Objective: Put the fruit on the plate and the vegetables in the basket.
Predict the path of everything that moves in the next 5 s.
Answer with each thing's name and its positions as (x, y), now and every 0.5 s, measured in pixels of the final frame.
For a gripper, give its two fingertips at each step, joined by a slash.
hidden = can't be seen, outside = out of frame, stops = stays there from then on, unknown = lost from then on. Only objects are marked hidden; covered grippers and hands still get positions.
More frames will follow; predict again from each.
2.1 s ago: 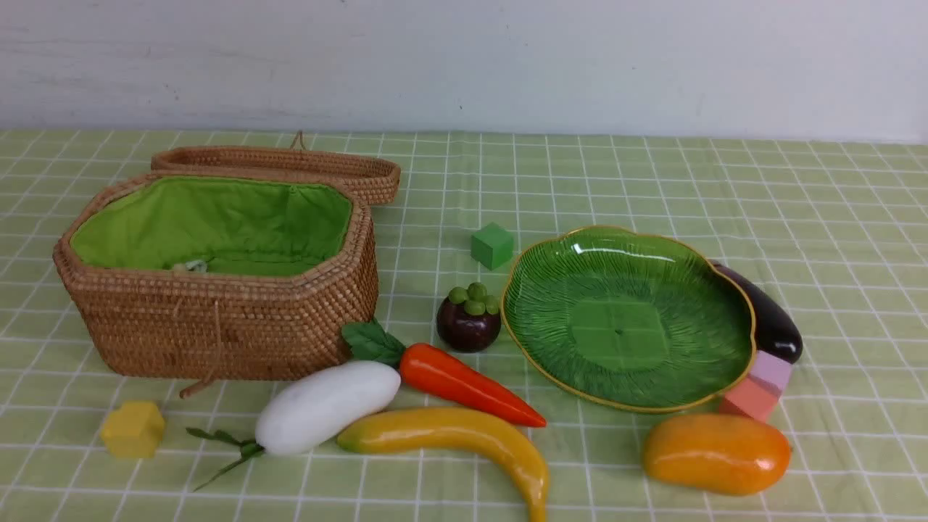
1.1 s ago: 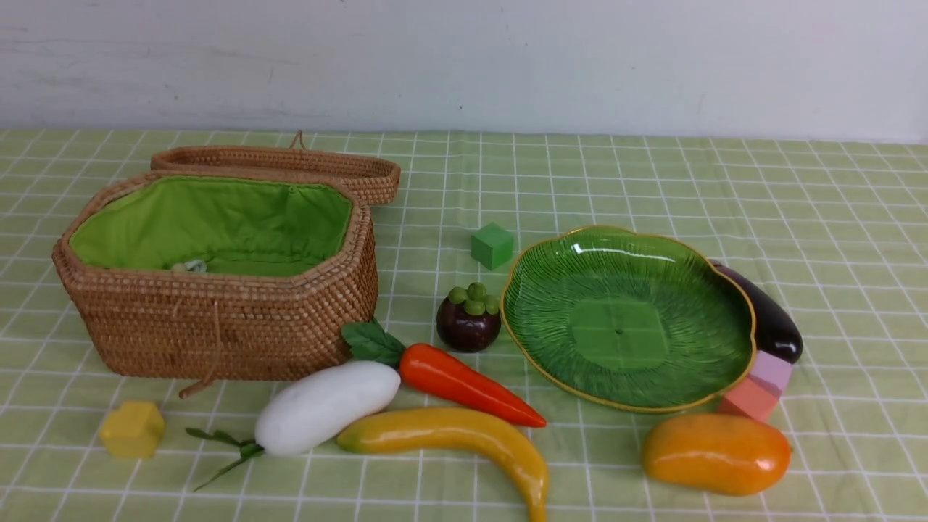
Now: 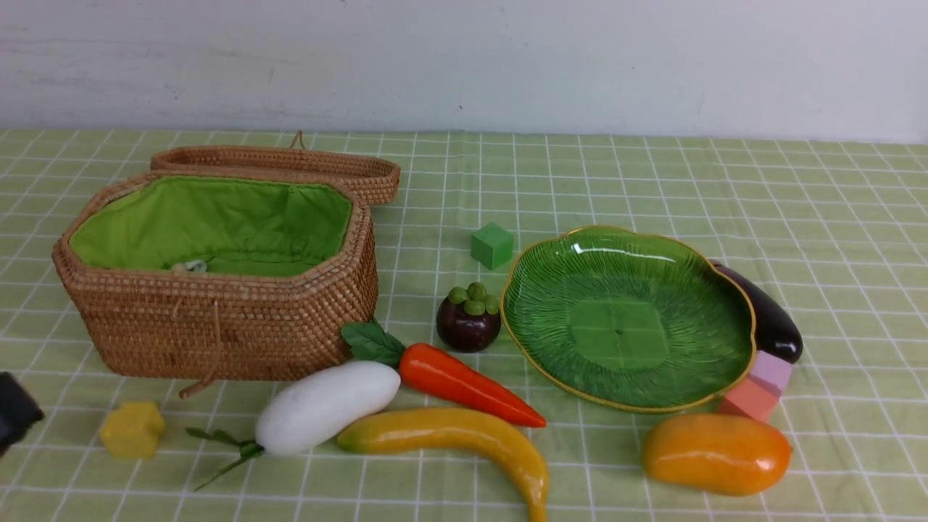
white radish: (325, 407) (325, 407) (325, 407) (325, 407) (325, 407) (325, 407) (325, 407) (324, 408) (321, 408) (328, 400) (305, 299)
robot's left gripper: (7, 397)/(7, 397) (194, 443)/(194, 443) (201, 452)/(201, 452) (247, 465)/(247, 465) (283, 437)/(309, 467) (278, 393)/(317, 439) (268, 382)/(312, 434) (286, 384)/(325, 436) (288, 403)/(320, 448) (267, 384)/(300, 431) (277, 317)/(308, 380)

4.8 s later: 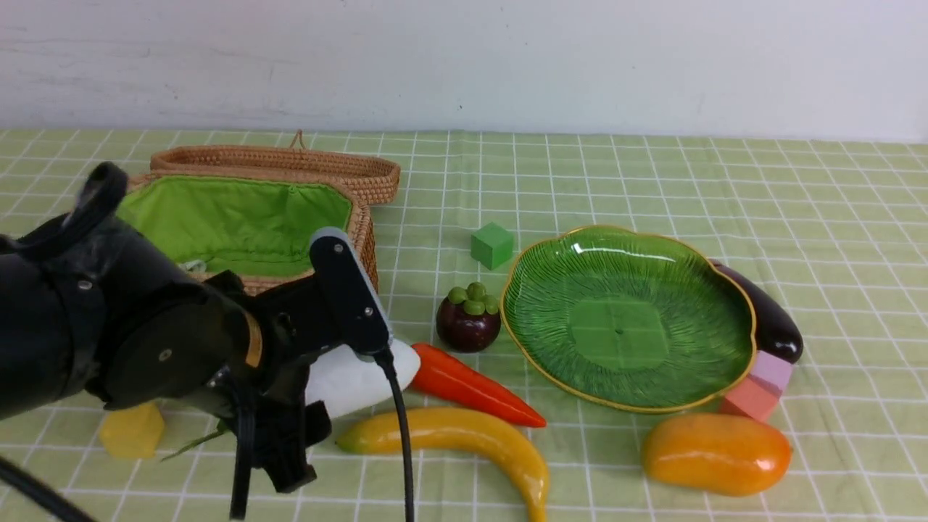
white radish: (342, 386) (248, 170) (239, 183) (244, 268) (245, 277) hidden hidden hidden hidden hidden hidden
yellow banana: (458, 444) (458, 444) (458, 444) (458, 444) (458, 444) (458, 444) (458, 446) (455, 449) (515, 399) (618, 315) (658, 296)
robot's left gripper: (286, 368)/(311, 428) (193, 170)/(236, 226) (189, 172)/(220, 226) (168, 157)/(213, 223) (272, 263)/(272, 263) (384, 430)/(405, 469) (389, 411)/(410, 462) (389, 429)/(401, 462) (434, 397)/(446, 437) (598, 255)/(622, 281) (586, 272)/(619, 311)

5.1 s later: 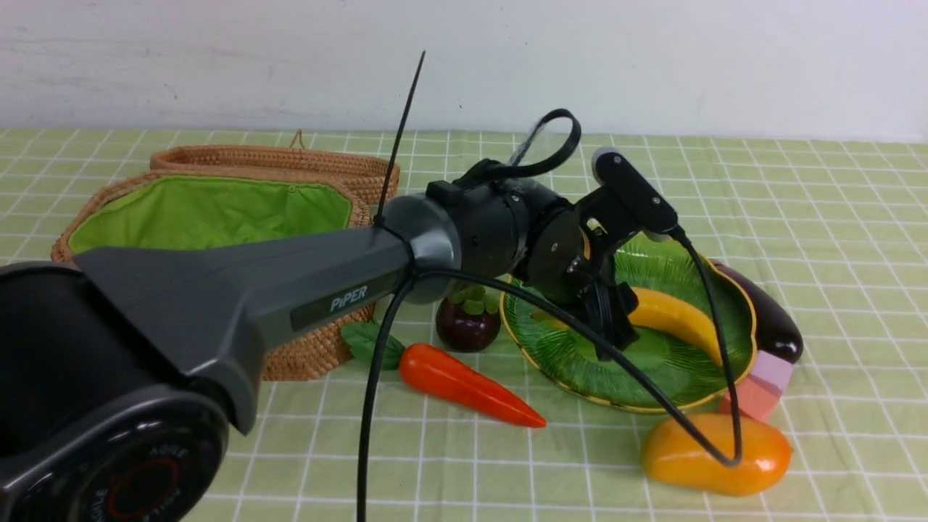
orange carrot: (455, 380) (455, 380) (455, 380) (455, 380) (455, 380) (446, 389) (448, 401) (463, 374) (316, 204) (229, 143) (224, 237)
robot's left gripper: (582, 275)/(616, 315) (549, 177)/(550, 178) (310, 241)/(310, 241) (44, 358)/(44, 358) (46, 367)/(46, 367) (47, 379)/(47, 379) (46, 390)/(46, 390) (25, 411)/(25, 411) outside outside outside
robot's right gripper: outside outside (777, 385)/(800, 364) (512, 394)/(528, 372) (453, 401)/(476, 368) (460, 424)/(478, 394) (471, 439)/(484, 417) (496, 443)/(511, 420) (353, 243)/(377, 221) (249, 189)/(271, 167) (255, 215)/(301, 165)

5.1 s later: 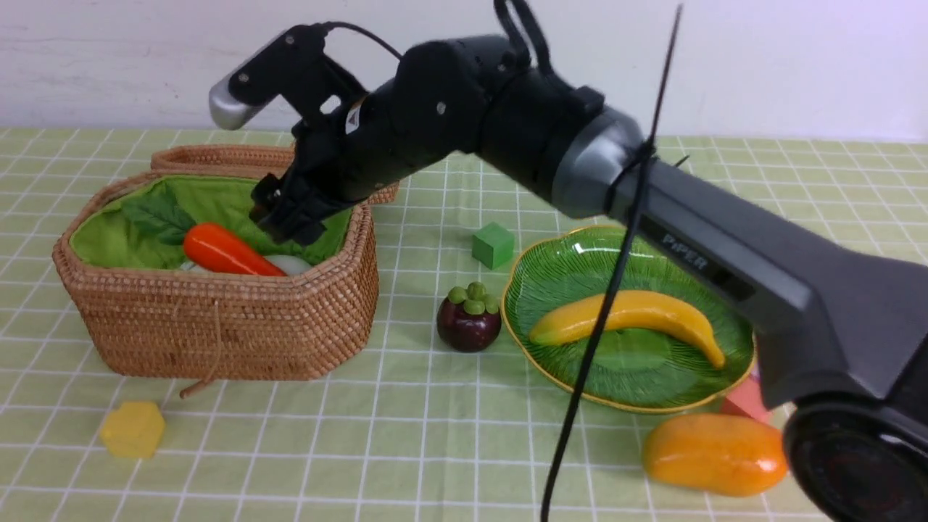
yellow banana: (629, 318) (629, 318) (629, 318) (629, 318) (629, 318) (629, 318) (629, 318) (629, 318) (629, 315) (624, 296) (624, 294)
orange carrot: (225, 254) (225, 254) (225, 254) (225, 254) (225, 254) (225, 254) (225, 254) (225, 255) (223, 259) (207, 287) (206, 289)
orange mango: (716, 452) (716, 452) (716, 452) (716, 452) (718, 452) (718, 465) (728, 458) (720, 414) (646, 326) (606, 306) (608, 331)
robot's left gripper: outside (0, 342)/(1, 343) (82, 494)/(82, 495) (83, 510)/(84, 511) outside outside outside (83, 520)/outside (75, 404)/(76, 406) stops
robot's right gripper: (265, 215)/(313, 165) (421, 114)/(421, 113) (804, 329)/(805, 328) (765, 461)/(795, 421) (711, 487)/(730, 421) (695, 499)/(715, 440) outside/(717, 480) (671, 409)/(706, 365) (610, 362)/(649, 327) (630, 300)/(678, 263) (678, 286)/(702, 283)

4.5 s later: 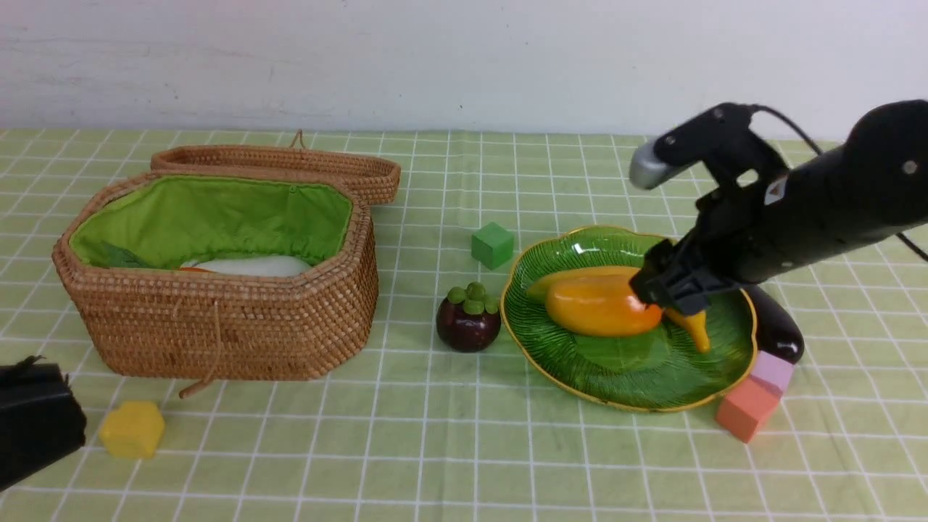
orange mango: (603, 304) (609, 333) (611, 343) (609, 326) (608, 328) (610, 337) (611, 340) (611, 340) (611, 340) (602, 335) (593, 333)
dark purple mangosteen: (468, 319) (468, 319) (468, 318) (468, 316) (461, 312) (455, 320) (450, 287) (589, 241) (696, 303) (689, 345) (673, 332)
robot's left gripper: (75, 404)/(76, 409) (74, 404)/(76, 409) (80, 453)/(83, 460) (80, 455)/(83, 463) (80, 454)/(83, 464) (79, 453)/(83, 465) (75, 456)/(80, 469) (75, 458)/(79, 471) outside stops
robot's right gripper: (639, 289)/(687, 256) (670, 285)/(693, 283) (467, 298)/(498, 255) (459, 320)/(487, 270) (451, 343)/(474, 294) (444, 340)/(465, 296) (431, 306)/(464, 268) (534, 212)/(588, 179) (690, 339)/(752, 325) (662, 346)/(726, 333) (760, 265)/(814, 251)

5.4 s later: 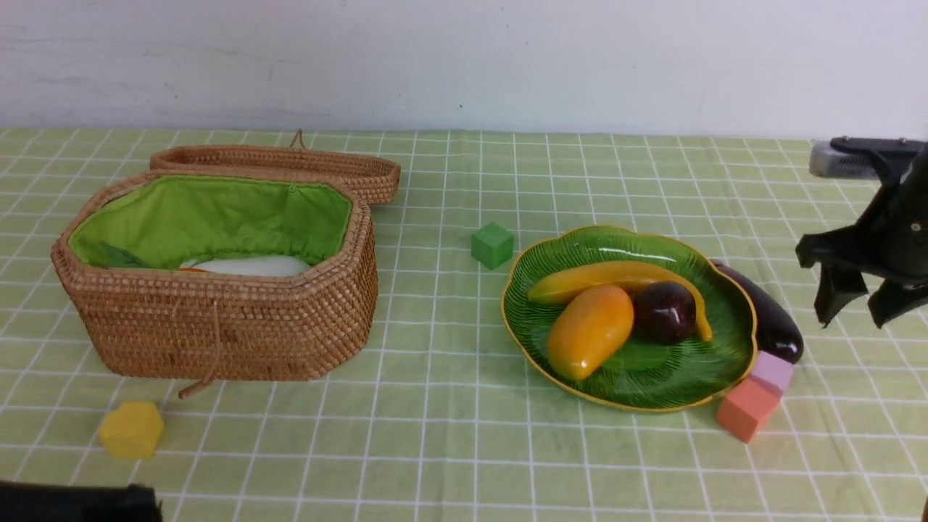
purple eggplant: (758, 312) (758, 312) (758, 312) (764, 313) (766, 313) (770, 308) (710, 246) (608, 146) (226, 117) (235, 192) (244, 267)
robot's left gripper: outside (158, 485)/(160, 503) (157, 482)/(161, 504) (157, 480)/(161, 505) (157, 480)/(161, 506) (157, 479)/(161, 507) (156, 478)/(161, 507) (62, 322)/(73, 331) outside outside outside
robot's right gripper: (817, 311)/(868, 312) (764, 331)/(817, 334) (757, 331)/(809, 332) (755, 332)/(807, 333) (757, 342)/(808, 343) (758, 349)/(801, 349) (786, 333)/(828, 332) (609, 205)/(650, 198) (261, 189)/(301, 162) (251, 199)/(308, 153) (407, 118)/(430, 102)

